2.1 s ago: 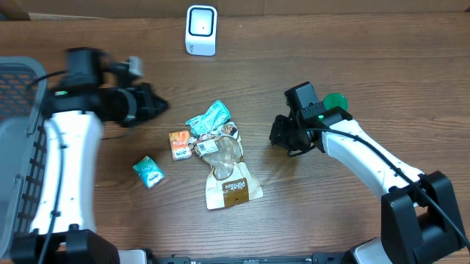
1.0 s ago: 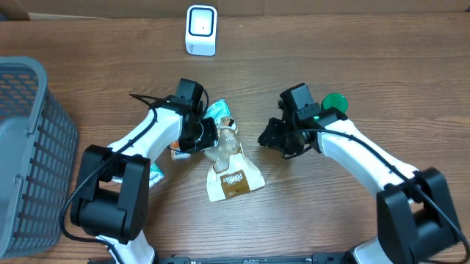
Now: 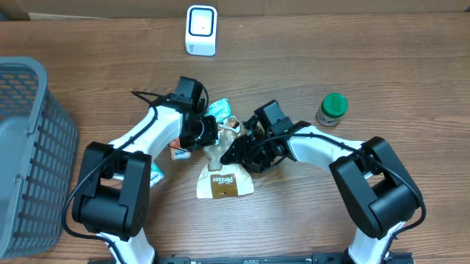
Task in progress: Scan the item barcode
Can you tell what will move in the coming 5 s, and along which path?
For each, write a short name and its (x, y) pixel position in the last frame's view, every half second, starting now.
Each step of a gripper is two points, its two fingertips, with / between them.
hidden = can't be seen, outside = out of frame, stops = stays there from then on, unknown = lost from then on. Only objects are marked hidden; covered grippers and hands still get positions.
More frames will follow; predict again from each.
beige and brown snack pouch: (224, 159) (225, 158) (235, 153) (238, 118) (251, 101) (244, 45) hidden (222, 10) (221, 13) (242, 33) (275, 61)
robot's left gripper: (213, 143)/(214, 143) (214, 142)/(214, 142) (200, 123)/(200, 123) (161, 92)/(161, 92) (104, 98)/(121, 89) (96, 102)/(128, 86) (92, 103)/(125, 88) stops
robot's right gripper: (224, 163)/(236, 168) (231, 163)/(231, 163) (243, 162)/(243, 163) (253, 131)/(253, 131) (265, 128)/(265, 128) (255, 54)/(255, 54) outside (234, 15)/(234, 15) (237, 15)/(237, 15) (229, 15)/(229, 15) (285, 76)/(285, 76)

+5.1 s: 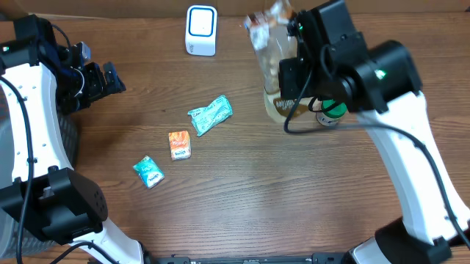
beige and brown snack pouch: (279, 65) (310, 117) (304, 124) (299, 130) (304, 131) (313, 126) (316, 123) stops
long teal wipes packet: (210, 115) (210, 115) (210, 115) (210, 115) (210, 115) (210, 115) (211, 117) (213, 120) (223, 133) (224, 138) (220, 141)
green-lidded jar: (332, 109) hidden hidden hidden hidden hidden hidden (347, 100) stops
robot's right gripper: (287, 83)/(287, 83) (305, 121)/(305, 121) (324, 100)/(352, 102) (261, 110)/(283, 110) (265, 139)/(285, 140) (280, 130)/(300, 133) (227, 88)/(243, 90) (224, 116)/(230, 117) (234, 132)/(241, 131) (236, 115)/(248, 113) (227, 136)/(230, 136)

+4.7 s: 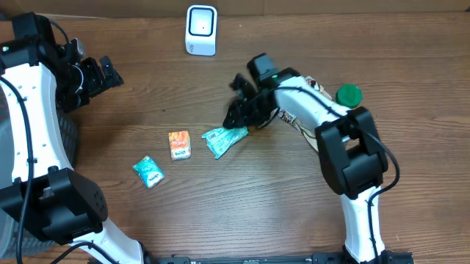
long teal wipes packet: (224, 139) (218, 143) (218, 143) (217, 143) (228, 115) (235, 90) (220, 27) hidden hidden hidden (209, 7)
robot's right gripper: (226, 127)/(236, 125) (228, 136)/(229, 136) (232, 133)/(242, 135) (227, 141)/(229, 141) (242, 116)/(242, 116) (255, 105)/(255, 105) (243, 24)/(244, 24) outside outside outside (227, 7)/(227, 7)

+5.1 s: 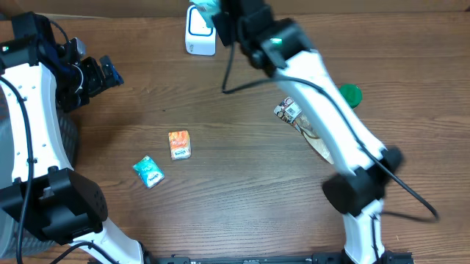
long teal wipes packet: (209, 7) (284, 110) (297, 145) stops
orange tissue pack: (180, 145) (180, 145) (180, 145) (180, 145) (181, 143) (183, 138) (187, 133) (186, 133) (195, 133) (215, 131) (214, 130)
robot's right gripper: (235, 19)/(235, 19) (292, 112)/(293, 112) (301, 137)/(324, 140) (228, 105)/(246, 107) (159, 156)/(172, 152) (187, 156)/(200, 154) (206, 119)/(215, 121) (191, 134)/(202, 137) (197, 142)/(198, 142) (228, 128)/(239, 124) (219, 141)/(228, 142)

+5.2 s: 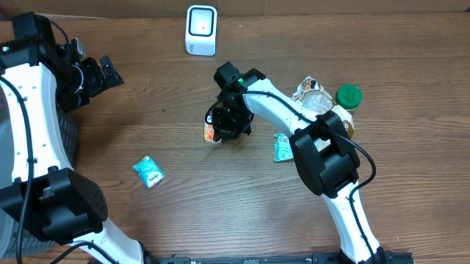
orange tissue pack: (214, 130) (212, 103) (212, 80) (217, 72) hidden hidden (214, 12) (214, 15) (237, 56) (266, 120) (267, 128)
robot's right gripper: (218, 140)/(221, 140) (213, 128)/(213, 128) (219, 97)/(219, 97) (223, 97)/(223, 97) outside (222, 14)/(223, 14) (226, 15)/(226, 15) (223, 19)/(223, 18) (263, 89)/(263, 89) (273, 133)/(287, 133) (195, 129)/(211, 124)

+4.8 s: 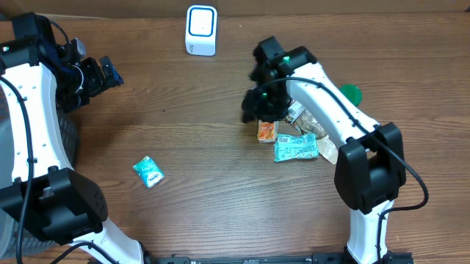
small teal tissue pack: (148, 172) (148, 172) (148, 172) (150, 173) (184, 152) (208, 137) (208, 138) (207, 128) (213, 79) (229, 54) (205, 19)
robot's right gripper: (245, 121)/(260, 121) (156, 168)/(172, 158) (155, 174)/(166, 164) (160, 175)/(160, 175) (199, 146)/(199, 146) (213, 139)/(222, 138) (216, 143)/(221, 144) (212, 142)/(212, 142) (224, 89)/(224, 89) (240, 78)/(240, 78) (220, 53)/(220, 53)

